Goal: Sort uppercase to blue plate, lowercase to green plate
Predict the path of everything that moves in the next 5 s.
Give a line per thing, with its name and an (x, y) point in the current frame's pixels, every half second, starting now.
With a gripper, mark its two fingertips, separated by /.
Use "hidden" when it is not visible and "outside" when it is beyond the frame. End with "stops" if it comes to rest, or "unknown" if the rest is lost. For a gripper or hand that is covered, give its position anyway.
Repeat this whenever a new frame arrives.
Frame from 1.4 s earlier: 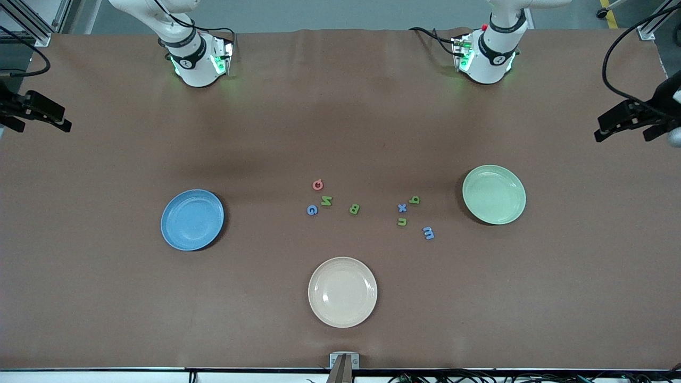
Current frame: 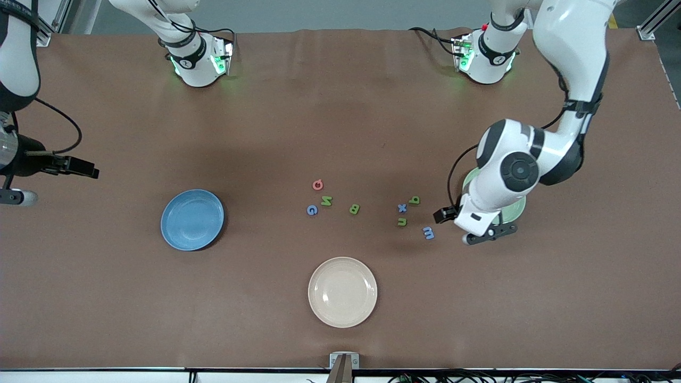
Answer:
robot's left gripper: (440, 221)/(469, 213) (421, 230)/(447, 223) (415, 234)/(439, 227) (416, 235)/(437, 230) (418, 235)/(434, 232) (423, 237)/(431, 235) (429, 238)/(437, 236) (453, 218)/(462, 216) (477, 199)/(486, 198) (471, 195)/(479, 195) (474, 192)/(483, 193)
robot's right gripper: (61, 171)/(97, 175) (122, 171)/(149, 190) (202, 179)/(223, 201) (262, 195)/(281, 216) (278, 207)/(296, 228) (291, 204)/(308, 224) (295, 205)/(311, 224) (304, 202)/(319, 220) stops

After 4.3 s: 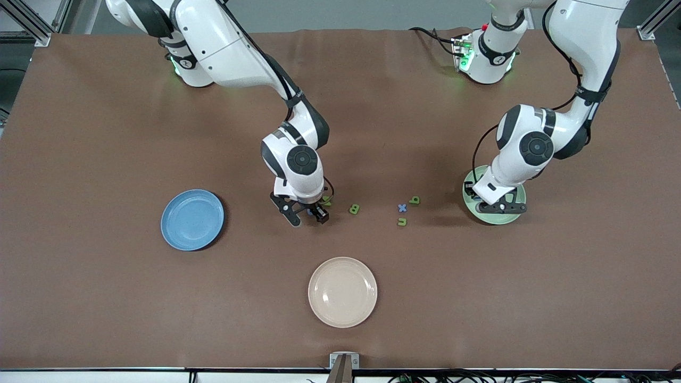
blue letter G: (312, 211) (312, 211) (311, 211) (309, 212) hidden hidden hidden hidden hidden (186, 224) (186, 224)
robot's left gripper: (473, 197)/(481, 197) (472, 193)/(480, 193) (474, 191)/(483, 192) (463, 196)/(490, 198) (431, 197)/(460, 199) (406, 195)/(433, 196) (405, 201)/(429, 202) (408, 203)/(427, 204) (410, 204)/(420, 204) (414, 207)/(425, 207) (439, 203)/(450, 203)
robot's right gripper: (305, 202)/(320, 219) (306, 202)/(320, 218) (309, 206)/(318, 216) (306, 209)/(312, 217) (242, 215)/(250, 223) (174, 218)/(183, 225) (177, 219)/(185, 225) (175, 213)/(195, 229) (237, 201)/(254, 221) (282, 184)/(297, 205) (294, 182)/(308, 202)

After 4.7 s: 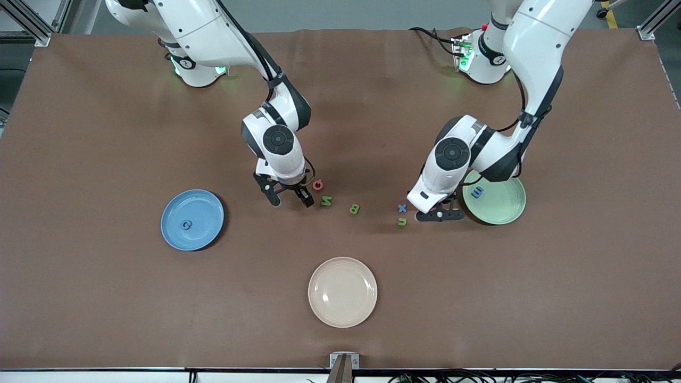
red letter Q: (318, 185) (318, 185) (318, 185) (318, 185) (314, 187) hidden hidden hidden hidden (195, 227) (195, 227)
robot's left gripper: (422, 205)/(433, 205) (456, 198)/(468, 199) (482, 193)/(493, 196) (485, 191)/(495, 194) (487, 189)/(498, 192) (485, 188)/(496, 191) (477, 189)/(502, 197) (445, 196)/(475, 199) (403, 197)/(430, 194) (393, 198)/(420, 194) (390, 206)/(415, 202)
robot's right gripper: (292, 182)/(306, 202) (298, 179)/(312, 200) (306, 173)/(321, 191) (310, 174)/(322, 188) (313, 179)/(319, 186) (296, 189)/(302, 196) (227, 194)/(235, 202) (186, 202)/(194, 210) (186, 204)/(199, 218) (183, 201)/(202, 221) (203, 201)/(220, 223)

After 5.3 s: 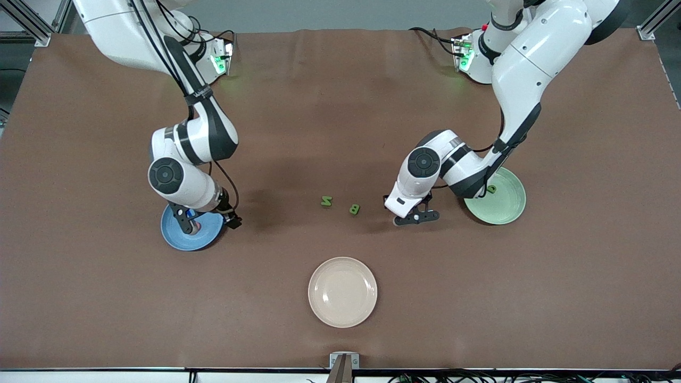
green letter N: (327, 201) (327, 201) (327, 201) (327, 201) (327, 201) (327, 201) (318, 202) (275, 209) (242, 212) (224, 211) (207, 210)
robot's left gripper: (392, 208)/(413, 205) (393, 209)/(410, 206) (397, 210)/(406, 209) (398, 211)/(405, 209) (411, 215)/(418, 213) (448, 202)/(456, 202) (492, 198)/(501, 199) (510, 196)/(519, 198) (502, 196)/(510, 198) stops
robot's right gripper: (224, 196)/(237, 220) (262, 193)/(266, 220) (300, 201)/(298, 228) (316, 190)/(317, 216) (318, 190)/(320, 215) (321, 190)/(323, 214) (322, 201)/(323, 210) (284, 210)/(286, 219) (222, 206)/(226, 216) (202, 205)/(205, 214) (199, 203)/(202, 214)

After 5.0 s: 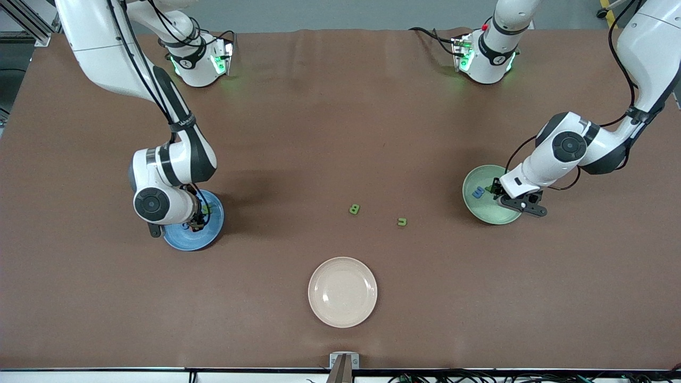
robot's left gripper: (496, 198)/(513, 203) (479, 197)/(508, 204) (437, 203)/(467, 205) (404, 214)/(433, 213) (395, 220)/(422, 218) (393, 220)/(415, 220) (396, 223)/(412, 222) (400, 224)/(408, 223) (405, 226)/(413, 225) (428, 206)/(437, 205) (462, 189)/(471, 190)
robot's right gripper: (198, 202)/(202, 215) (216, 197)/(223, 225) (281, 191)/(284, 220) (313, 186)/(331, 205) (330, 180)/(353, 193) (340, 193)/(362, 207) (344, 196)/(365, 211) (350, 202)/(362, 211) (345, 207)/(352, 212) (291, 213)/(297, 217) (220, 213)/(227, 217)

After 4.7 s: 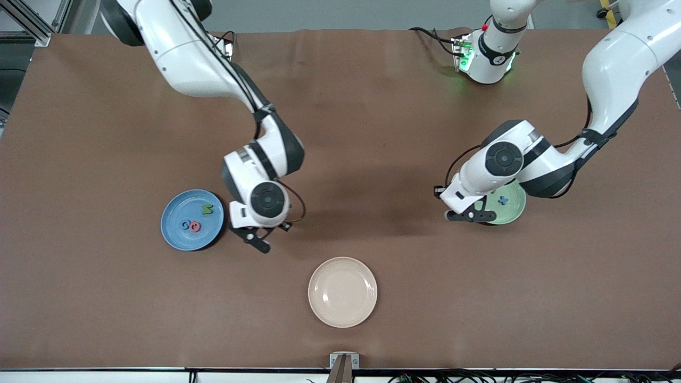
robot's left gripper: (446, 198)/(454, 198) (475, 184)/(483, 185) (480, 183)/(488, 185) (479, 185)/(488, 187) (478, 185)/(488, 187) (474, 188)/(502, 193) (472, 201)/(504, 204) (468, 206)/(501, 209) (472, 211)/(503, 212) (466, 210)/(497, 213) (475, 209)/(508, 211)
robot's right gripper: (264, 215)/(271, 219) (178, 205)/(185, 208) (163, 202)/(170, 205) (187, 203)/(194, 206) (187, 203)/(193, 206) (187, 204)/(194, 207) (166, 196)/(190, 208) (108, 198)/(139, 206) (40, 182)/(79, 188) (28, 183)/(68, 186) (29, 170)/(68, 172)

